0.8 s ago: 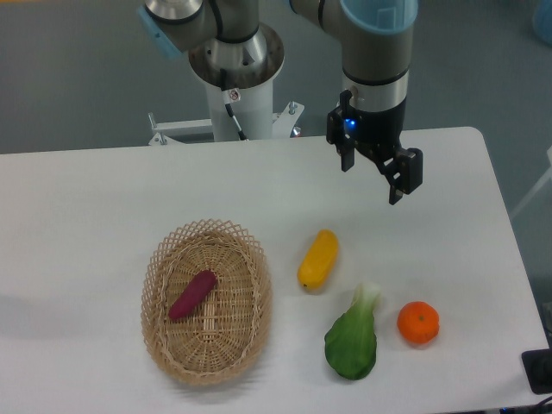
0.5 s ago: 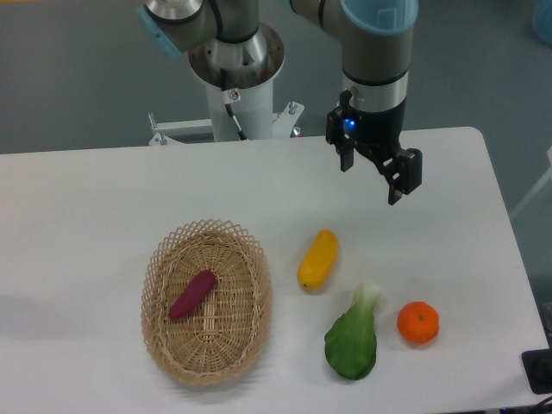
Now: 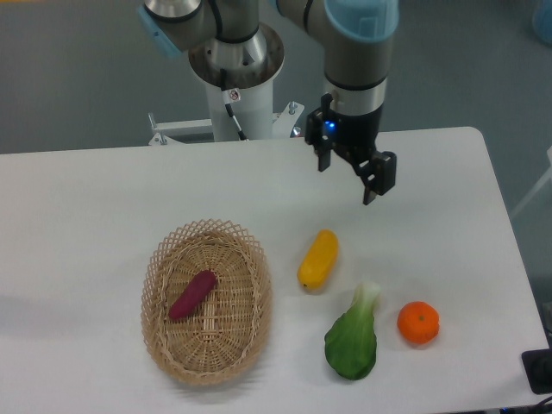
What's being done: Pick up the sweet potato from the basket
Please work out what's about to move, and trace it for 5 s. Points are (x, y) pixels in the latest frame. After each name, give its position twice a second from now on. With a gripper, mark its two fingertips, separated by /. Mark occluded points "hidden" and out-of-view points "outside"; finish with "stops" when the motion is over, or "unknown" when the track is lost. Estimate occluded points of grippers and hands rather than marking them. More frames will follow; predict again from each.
purple sweet potato: (192, 295) (192, 295) (192, 295) (192, 295) (192, 295) (192, 295) (192, 295) (191, 296) (197, 298) (213, 299) (295, 272)
gripper: (372, 199)/(331, 168) (316, 223)/(272, 197) (253, 266)/(211, 241) (229, 298)/(189, 274) (213, 299)/(175, 274) (211, 302)/(174, 277) (216, 303)/(179, 279) (207, 299)/(186, 286) (203, 298)/(188, 288) (225, 298)/(209, 290) (313, 276)/(295, 269)

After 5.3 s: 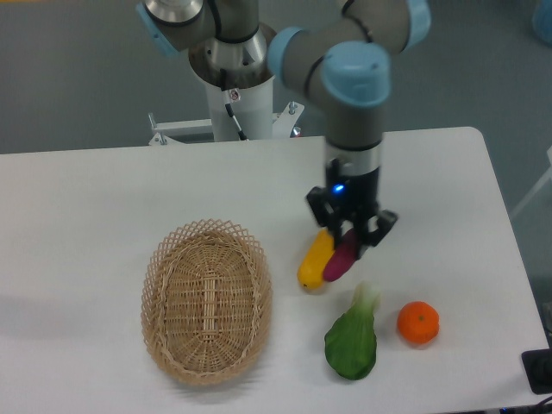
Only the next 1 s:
purple sweet potato: (343, 255) (412, 210) (423, 202)
gripper: (360, 255)/(342, 247) (432, 208)/(413, 200) (439, 204)/(420, 195)

